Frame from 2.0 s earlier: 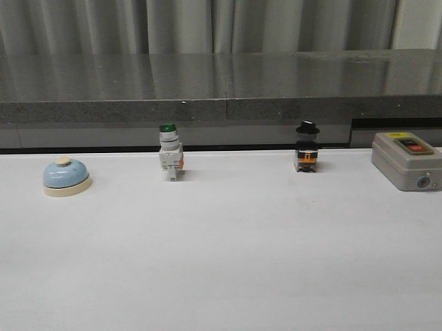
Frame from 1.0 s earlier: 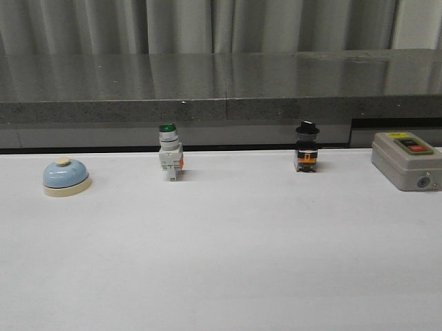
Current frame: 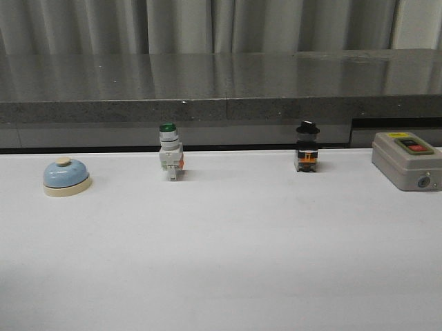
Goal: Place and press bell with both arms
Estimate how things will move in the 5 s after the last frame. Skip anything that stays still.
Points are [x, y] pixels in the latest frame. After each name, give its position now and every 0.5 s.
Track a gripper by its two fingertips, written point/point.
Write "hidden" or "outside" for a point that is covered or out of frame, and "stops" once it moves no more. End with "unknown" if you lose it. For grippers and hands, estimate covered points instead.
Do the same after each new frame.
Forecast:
blue bell with cream base: [67, 177] [67, 177] [67, 177] [67, 177] [64, 177] [61, 150] [98, 129] [191, 179] [229, 204] stops
robot's left gripper: outside outside [6, 94]/[56, 93] [36, 160]/[82, 160] [40, 188]/[86, 188] [45, 184]/[77, 184] [86, 97]/[118, 98] [206, 168]/[238, 177] [214, 210]/[245, 223] [210, 205]/[256, 225] [154, 103]/[201, 109]

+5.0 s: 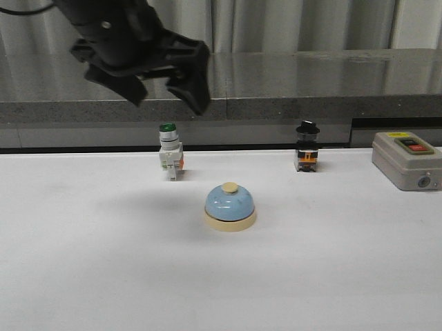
robot's left gripper: [154, 103]/[201, 109] outside/[12, 72] outside outside stops

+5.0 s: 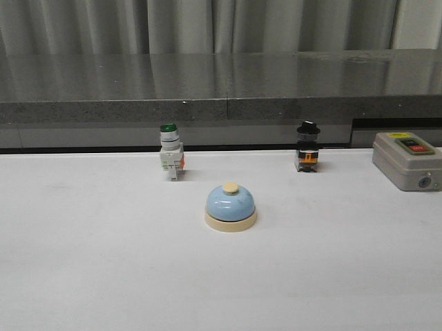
robot's right gripper: outside outside outside [378, 123]/[378, 123] [246, 153]/[246, 153] [232, 188]/[232, 188] [235, 145]/[235, 145] [346, 42]/[346, 42] outside stops

